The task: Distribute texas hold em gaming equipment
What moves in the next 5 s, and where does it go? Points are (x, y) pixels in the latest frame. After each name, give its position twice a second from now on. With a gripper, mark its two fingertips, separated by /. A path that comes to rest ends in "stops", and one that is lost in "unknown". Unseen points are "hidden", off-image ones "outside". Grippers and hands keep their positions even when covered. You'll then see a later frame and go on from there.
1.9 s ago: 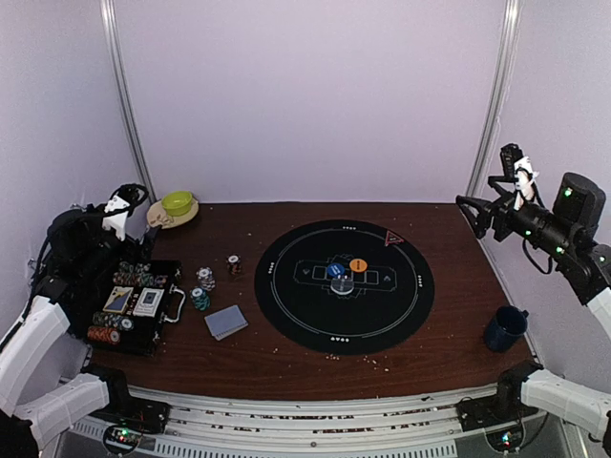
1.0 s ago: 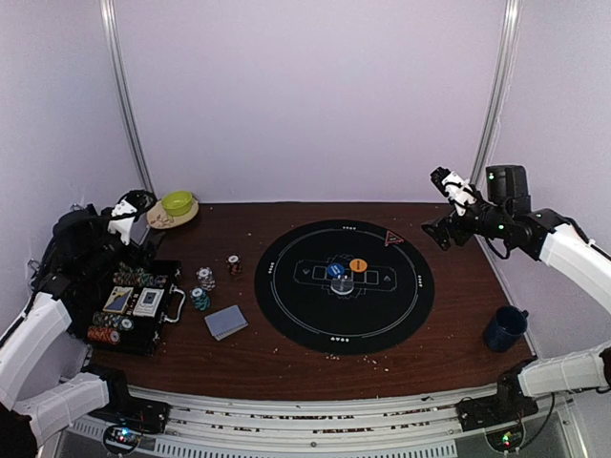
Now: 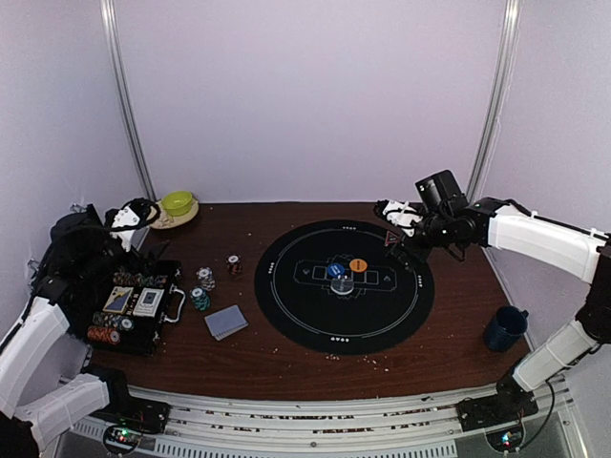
left gripper: (170, 241)/(156, 243) (174, 257)/(160, 259) (168, 250)/(156, 255) stops
right gripper: (385, 255)/(388, 252) (366, 250)/(369, 247) (328, 277)/(333, 271) (324, 285)/(331, 276) (322, 288)/(330, 279) (323, 289)/(331, 278) (328, 292)/(333, 277) (331, 294)/(334, 278) (327, 296)/(329, 282) (302, 268)/(303, 259) (280, 257)/(279, 247)

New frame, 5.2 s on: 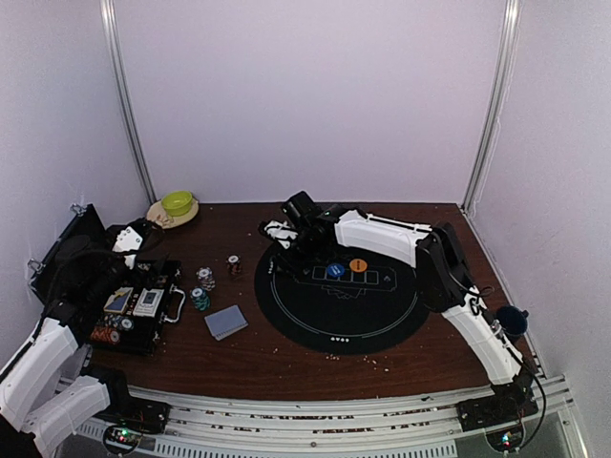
right gripper: (277, 269)/(275, 258) (281, 273)/(278, 261) (280, 273)/(277, 261) (280, 271)/(275, 257) (290, 258)/(285, 246) (322, 263)/(317, 251) (325, 269)/(320, 256) (327, 275)/(322, 261) (329, 279)/(325, 264) stops

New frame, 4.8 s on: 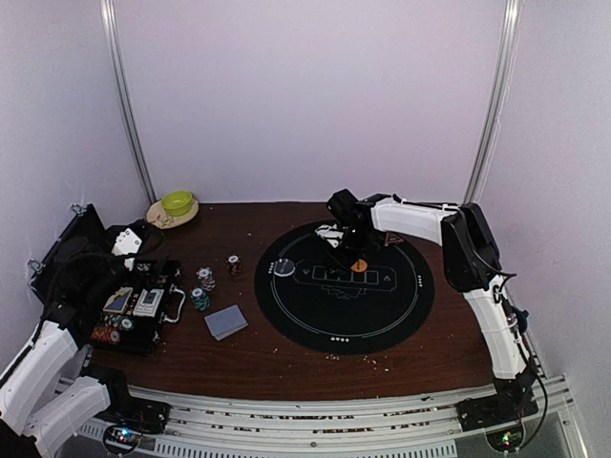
right gripper: (331, 277)/(328, 265) (331, 275)/(328, 264) (334, 263)/(331, 254) (341, 232)/(338, 224) (347, 236)/(343, 227) (347, 242)/(343, 232) (347, 243)/(342, 232) (353, 256)/(347, 243) (358, 269)/(352, 255) stops

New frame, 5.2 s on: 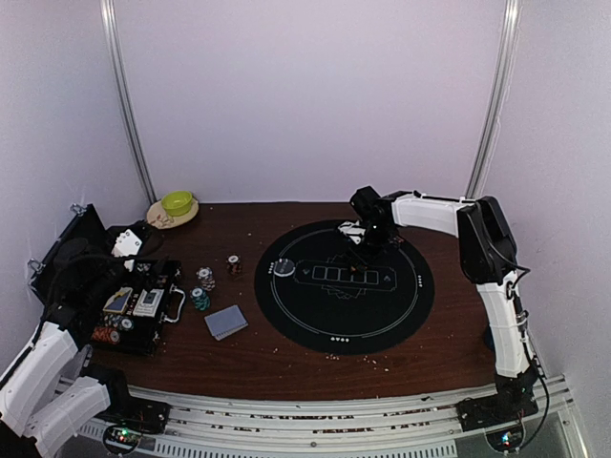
orange big blind button: (358, 265) (358, 265) (358, 265) (357, 267) (351, 275) (271, 374) hidden hidden hidden hidden hidden
left gripper: (169, 258)/(158, 261) (169, 258)/(158, 261) (169, 258)/(158, 261) (169, 257)/(158, 261) (169, 257)/(158, 261) (168, 256)/(158, 261) (169, 258)/(158, 262) (173, 262)/(161, 266) (179, 267)/(166, 271) (183, 266)/(171, 271) (183, 272)/(174, 270)
right gripper: (354, 272)/(348, 259) (356, 271)/(352, 259) (357, 269)/(353, 260) (355, 272)/(351, 262) (350, 281)/(346, 269) (344, 299)/(342, 291) (339, 308)/(337, 299) (339, 307)/(337, 298) (340, 301)/(339, 292) (353, 282)/(351, 274) (367, 261)/(366, 254)

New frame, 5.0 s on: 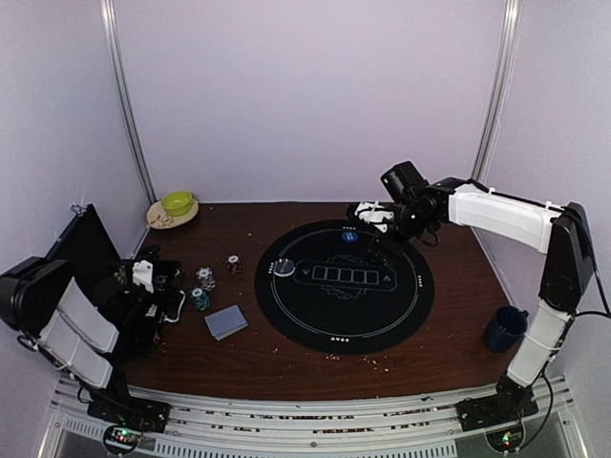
left gripper: (183, 272)/(175, 270) (180, 265)/(169, 263) (174, 249)/(159, 251) (173, 249)/(159, 251) (172, 249)/(158, 251) (172, 249)/(158, 251) (171, 249)/(158, 251) (160, 250)/(149, 258) (164, 260)/(154, 266) (170, 271)/(159, 274) (170, 272)/(159, 275)
right gripper: (368, 260)/(367, 253) (405, 253)/(405, 246) (443, 253)/(443, 245) (420, 280)/(420, 270) (397, 307)/(397, 295) (374, 334)/(375, 320) (351, 362)/(352, 345) (336, 398)/(333, 384) (325, 415)/(317, 399) (314, 431)/(302, 414) (311, 433)/(299, 416)

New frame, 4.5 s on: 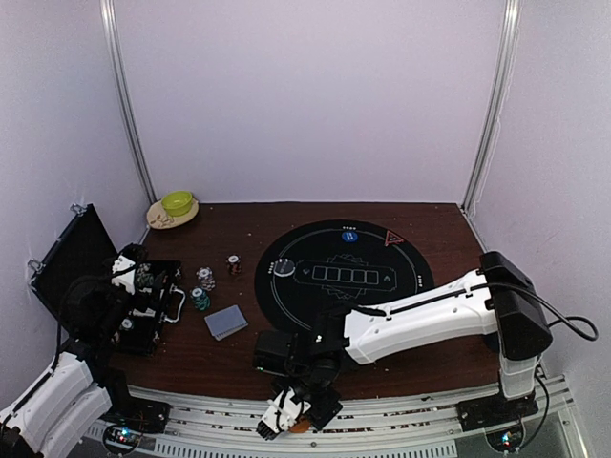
orange big blind button: (298, 422) hidden hidden hidden hidden hidden hidden (340, 296) (339, 315) (334, 323) (334, 323)
right gripper: (313, 432)/(301, 415) (311, 433)/(299, 416) (309, 433)/(298, 415) (305, 425)/(296, 410) (302, 418)/(295, 406) (311, 384)/(305, 372) (328, 330)/(323, 318) (340, 303)/(336, 291) (340, 323)/(336, 309) (337, 330)/(333, 317) (338, 331)/(333, 315)

